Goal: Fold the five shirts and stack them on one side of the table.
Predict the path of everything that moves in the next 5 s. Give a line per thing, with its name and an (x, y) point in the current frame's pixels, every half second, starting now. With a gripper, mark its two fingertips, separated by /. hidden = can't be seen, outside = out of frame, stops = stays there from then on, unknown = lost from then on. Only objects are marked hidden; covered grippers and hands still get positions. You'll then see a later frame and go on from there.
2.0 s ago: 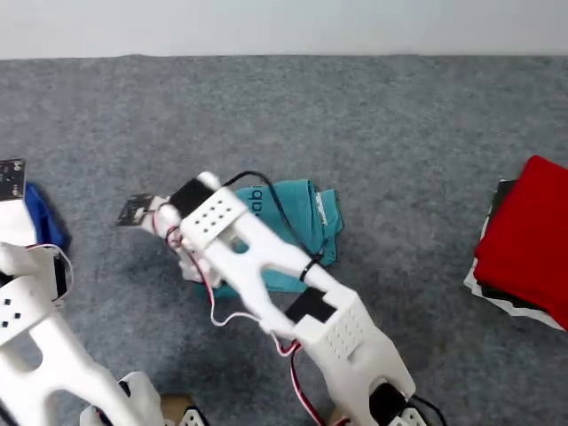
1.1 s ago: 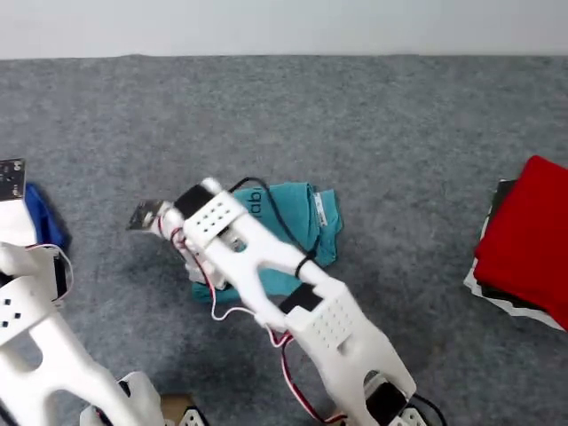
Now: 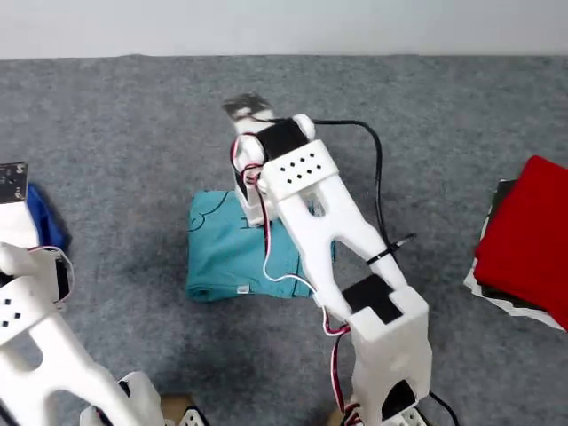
teal printed shirt: (261, 241) (261, 241) (261, 241) (261, 242) (261, 242) (266, 237) (275, 231) (278, 234) stops
right gripper: (265, 206)/(286, 198) (280, 231)/(297, 228) (275, 239)/(290, 236) (275, 247)/(288, 244) (278, 248)/(289, 245) (290, 236)/(301, 232) (311, 222)/(322, 218) (311, 217)/(323, 213) (286, 224)/(298, 220) (269, 250)/(281, 245) (252, 277)/(263, 271)

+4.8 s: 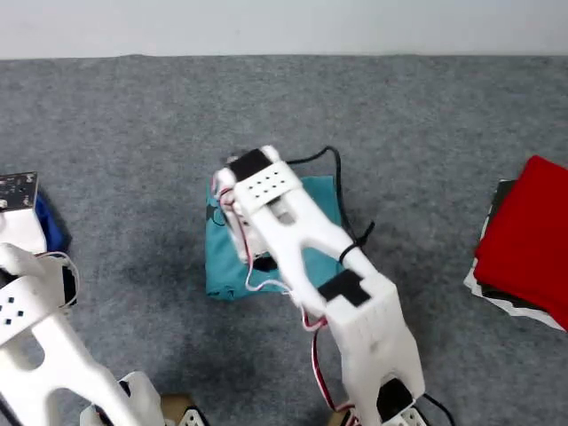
teal printed shirt: (275, 235) (274, 237) (273, 237) (273, 237) (274, 237) (290, 227) (315, 210) (341, 193) (340, 191) (339, 189) (343, 186)
right gripper: (264, 267)/(275, 262) (234, 292)/(245, 285) (259, 240)/(271, 234) (273, 208)/(298, 207) (278, 215)/(307, 215) (297, 206)/(325, 202) (325, 186)/(348, 174) (354, 166)/(371, 146) (339, 171)/(371, 163) (325, 176)/(372, 180) (324, 179)/(368, 189)

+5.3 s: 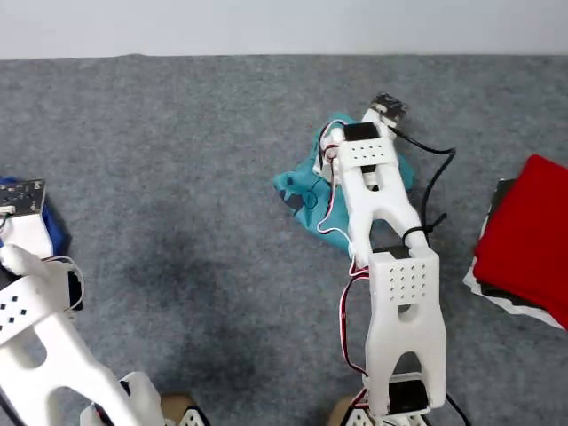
teal printed shirt: (346, 183) (357, 181) (404, 162) (465, 160) (527, 191) (549, 220) (555, 232) (557, 248) stops
right gripper: (329, 180)/(365, 192) (346, 183)/(357, 186) (401, 160)/(411, 163) (465, 153)/(473, 156) (527, 180)/(536, 183) (556, 211)/(564, 215) (558, 225)/(566, 230) (555, 226)/(566, 233) (520, 235)/(535, 241) (502, 245)/(514, 250) (510, 248)/(521, 253)

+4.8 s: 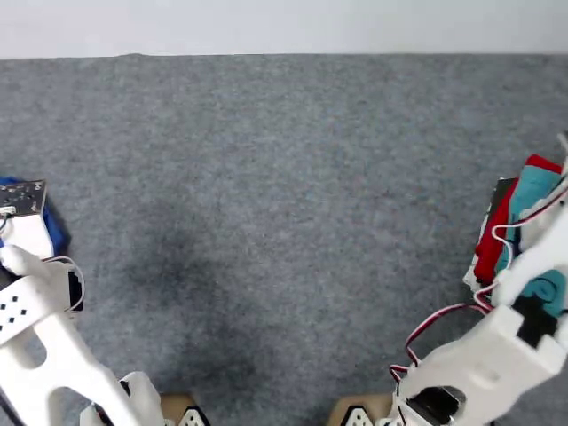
blue shirt with white print: (11, 227) (11, 227) (11, 227) (11, 227) (11, 227) (11, 227) (11, 227) (29, 217) (52, 205) (75, 192) (110, 200)
left gripper: (53, 278)/(60, 279) (53, 278)/(60, 279) (48, 272)/(55, 273) (27, 264)/(42, 264) (6, 256)/(32, 256) (4, 239)/(26, 239) (2, 222)/(21, 222) (25, 195)/(40, 195) (54, 167)/(66, 167) (84, 138)/(92, 138) (64, 149)/(80, 148)
right gripper: (521, 245)/(532, 250) (515, 234)/(526, 239) (518, 203)/(528, 206) (492, 205)/(501, 207) (482, 232)/(490, 233) (480, 243)/(487, 244) (478, 255)/(485, 255) (477, 257)/(485, 257) (477, 257)/(485, 257) (477, 257)/(485, 257) (445, 256)/(458, 254)

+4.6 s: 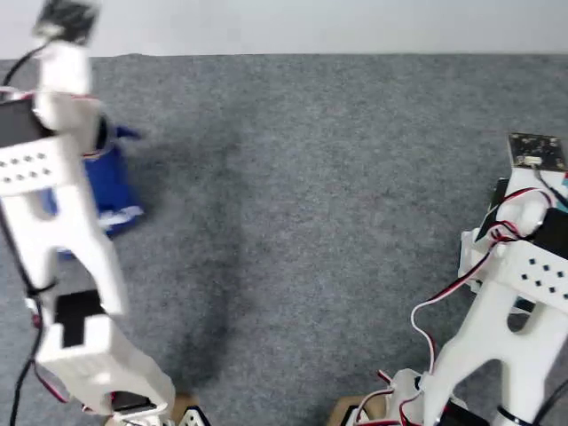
blue shirt with white print: (80, 190) (118, 203) (156, 215) (179, 223) (179, 223) (179, 223) (182, 223) (233, 218) (283, 216) (300, 217) (300, 217)
left gripper: (90, 132)/(97, 132) (58, 154)/(75, 152) (26, 175)/(54, 173) (10, 215)/(40, 211) (16, 280)/(36, 277) (22, 346)/(33, 343) (25, 373)/(32, 369) stops
right gripper: (477, 257)/(485, 257) (437, 256)/(451, 253) (397, 254)/(418, 248) (352, 254)/(375, 246) (302, 257)/(319, 249) (251, 260)/(262, 251) (238, 237)/(244, 231) (315, 199)/(318, 194) (353, 181)/(365, 169) (300, 198)/(325, 178) (227, 223)/(258, 202)

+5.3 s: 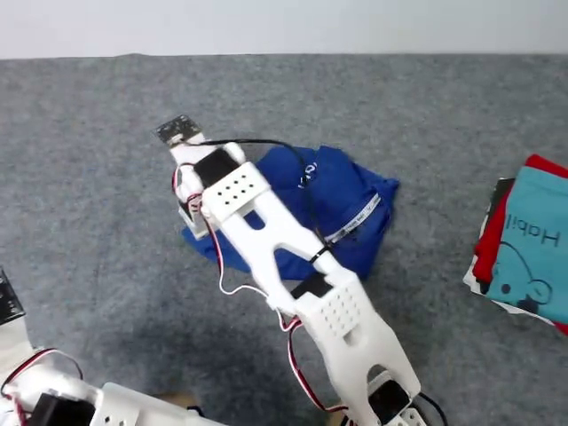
blue shirt with white print: (300, 217) (300, 217) (300, 217) (298, 214) (293, 205) (291, 188) (311, 187) (334, 199) (329, 203) (324, 206) (318, 204)
left gripper: (25, 373)/(32, 369) (25, 373)/(32, 369) (25, 373)/(32, 369) (25, 373)/(32, 369) (25, 373)/(32, 369) (25, 373)/(32, 369) (29, 371)/(36, 368) (58, 325)/(71, 327) (116, 232)/(143, 245) (186, 214)/(217, 237) (227, 206)/(265, 235)
right gripper: (216, 219)/(246, 195) (217, 230)/(247, 204) (240, 224)/(246, 219) (255, 185)/(261, 181) (263, 137)/(271, 132) (301, 77)/(313, 73) (373, 35)/(386, 34) (378, 29)/(392, 29) (354, 43)/(366, 41) (340, 48)/(353, 45) (328, 43)/(340, 39)

